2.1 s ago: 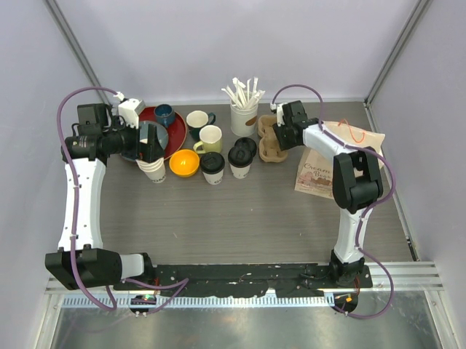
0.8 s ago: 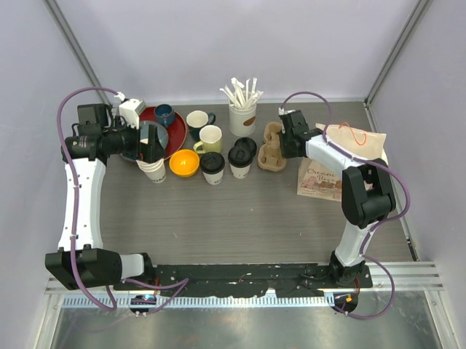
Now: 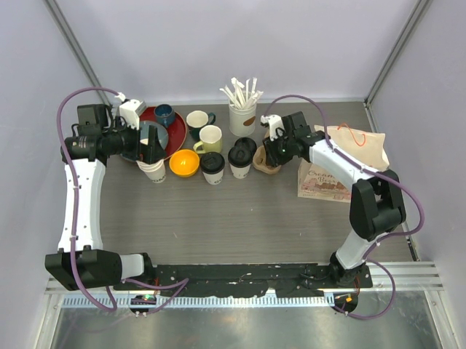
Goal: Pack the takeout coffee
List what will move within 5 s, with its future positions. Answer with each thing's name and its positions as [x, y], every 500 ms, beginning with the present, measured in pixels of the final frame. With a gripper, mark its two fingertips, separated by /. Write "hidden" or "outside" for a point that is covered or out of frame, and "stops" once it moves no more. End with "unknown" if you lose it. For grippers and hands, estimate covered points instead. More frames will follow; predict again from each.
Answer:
brown pulp cup carrier: [271, 150] [270, 149] [270, 149] [271, 150] [271, 150] [273, 148] [275, 146] [278, 140] [285, 126] [286, 120] [279, 132]
robot's right gripper: [267, 164]/[272, 160] [264, 174]/[268, 166] [262, 172]/[266, 166] [264, 169]/[265, 167] [264, 167]/[265, 166] [267, 161]/[268, 161] [269, 149]/[270, 148] [276, 139]/[276, 138] [281, 122]/[282, 121] [284, 113]/[285, 112] [276, 127]/[277, 126]

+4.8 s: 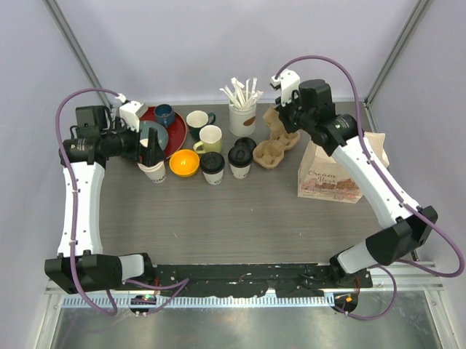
brown pulp cup carrier: [285, 119] [267, 162] [249, 206] [239, 225] [237, 227] [234, 232] [234, 232] [236, 223] [259, 152] [342, 71] [374, 84]
robot's left gripper: [144, 147]/[166, 156] [137, 150]/[161, 159] [135, 155]/[159, 164] [135, 155]/[159, 165] [134, 156]/[159, 166] [135, 156]/[159, 166] [135, 157]/[159, 166] [137, 157]/[160, 166] [152, 136]/[174, 149] [229, 134]/[237, 163] [316, 138]/[311, 169]
robot's right gripper: [280, 117]/[281, 117] [265, 159]/[266, 158] [240, 222]/[241, 222] [219, 248]/[220, 247] [211, 263]/[221, 247] [225, 230]/[240, 212] [230, 238]/[240, 223] [233, 230]/[238, 223] [251, 153]/[258, 149] [340, 72]/[350, 72] [377, 83]/[386, 85]

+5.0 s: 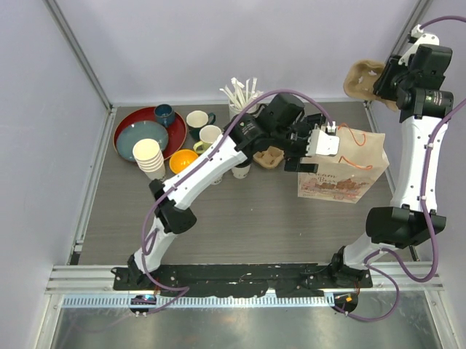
brown pulp cup carrier: [376, 85] [359, 86] [341, 86] [323, 87] [310, 90] [310, 91] [305, 96] [300, 103] [284, 126] [270, 153] [267, 170]
paper bag with orange handles: [341, 164] [313, 170] [286, 175] [262, 181] [260, 186] stops
robot's left gripper: [318, 138]/[313, 169] [330, 149]/[328, 174] [304, 172]/[304, 172] [248, 192]/[248, 192] [254, 186]/[254, 186] [248, 201]/[252, 209] [247, 159]/[256, 186] [227, 145]/[241, 163] [239, 161]/[239, 162] [238, 166]/[238, 166] [236, 165]/[236, 165]
robot's right gripper: [376, 85]/[385, 87] [373, 87]/[382, 88] [370, 85]/[379, 86] [320, 90]/[329, 89] [307, 90]/[316, 89] [307, 91]/[316, 90] [306, 96]/[315, 94] [292, 107]/[301, 105] [289, 117]/[297, 113] [258, 154]/[265, 149] [262, 173]/[268, 169]

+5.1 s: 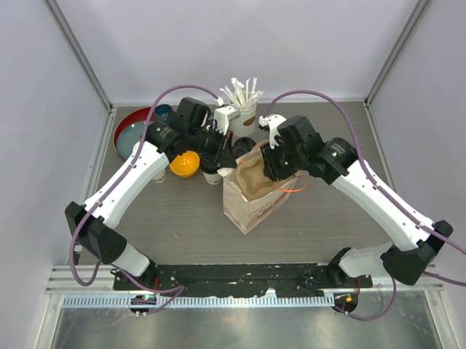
brown pulp cup carrier: [267, 174] [265, 182] [264, 190] [263, 196] hidden hidden hidden [265, 203] [265, 203] [265, 203] hidden
paper bag with orange handles: [260, 188] [261, 190] [262, 193] [262, 196] [259, 198] [262, 194] [263, 195] [264, 195] [264, 195] [265, 194] [272, 189]
robot's left gripper: [236, 165]/[237, 165] [236, 160]/[237, 160] [233, 157]/[233, 157] [233, 161]/[233, 161] [234, 163]/[234, 163] [234, 165]/[235, 165] [235, 168]/[235, 168] [235, 170]/[235, 170] [235, 172]/[235, 172] [236, 171]/[236, 171] [232, 156]/[243, 170]
robot's right gripper: [266, 173]/[272, 169] [263, 188]/[270, 183] [266, 199]/[272, 194] [268, 211]/[273, 206] [261, 217]/[268, 211] [253, 214]/[272, 201] [245, 194]/[266, 181] [250, 159]/[275, 144] [287, 159]/[314, 150] [292, 171]/[303, 167] [313, 168]/[313, 168]

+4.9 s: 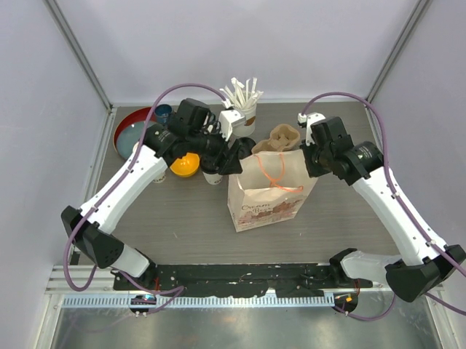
paper bag with orange handles: [271, 189] [282, 192] [288, 193] stops
white coffee cup with black lid: [240, 162] [240, 162] [240, 162] [240, 162] [240, 162] [240, 162] [238, 160] [238, 160] [241, 154] [240, 137] [265, 119]
robot's left gripper: [233, 158]/[243, 171] [222, 150]/[236, 166] [208, 151]/[225, 165] [184, 144]/[203, 155] [167, 148]/[187, 157] [170, 151]/[188, 159] [172, 152]/[190, 160] [173, 152]/[190, 161] [174, 154]/[191, 162] [176, 155]/[192, 163] [202, 159]/[215, 171]
robot's right gripper: [309, 168]/[309, 168] [325, 170]/[325, 170] [319, 155]/[339, 151] [268, 111]/[284, 97] [224, 159]/[228, 149] [233, 160]/[236, 151] [233, 163]/[236, 157] [235, 162]/[235, 160] [234, 158]/[235, 156] [233, 140]/[234, 139] [262, 122]/[264, 121]

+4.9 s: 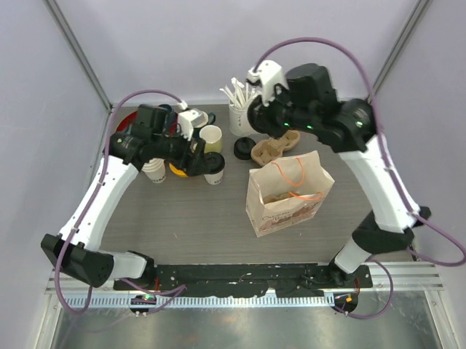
paper bag with orange handles: [288, 193] [288, 193] [288, 193] [288, 196] [287, 198] [287, 200] stops
white coffee cup with black lid: [260, 116] [305, 143] [284, 170] [281, 179] [277, 189] [274, 198] [271, 200] [269, 202] stops
robot's left gripper: [197, 160]/[210, 170] [250, 149]/[263, 164] [261, 167]/[262, 169] [265, 173]/[265, 173] [265, 175]/[265, 175] [264, 179]/[264, 180] [262, 178]/[262, 178] [263, 178]/[263, 178] [263, 179]/[263, 179] [263, 178]/[263, 179] [258, 170]/[261, 177]
robot's right gripper: [256, 123]/[258, 121] [310, 150]/[312, 148] [288, 172]/[290, 171] [278, 194]/[279, 193] [275, 207]/[275, 205] [273, 208]/[273, 206] [270, 211]/[270, 210] [270, 213]/[269, 204] [271, 201]/[271, 182] [273, 175]/[281, 153] [269, 156]/[282, 137]

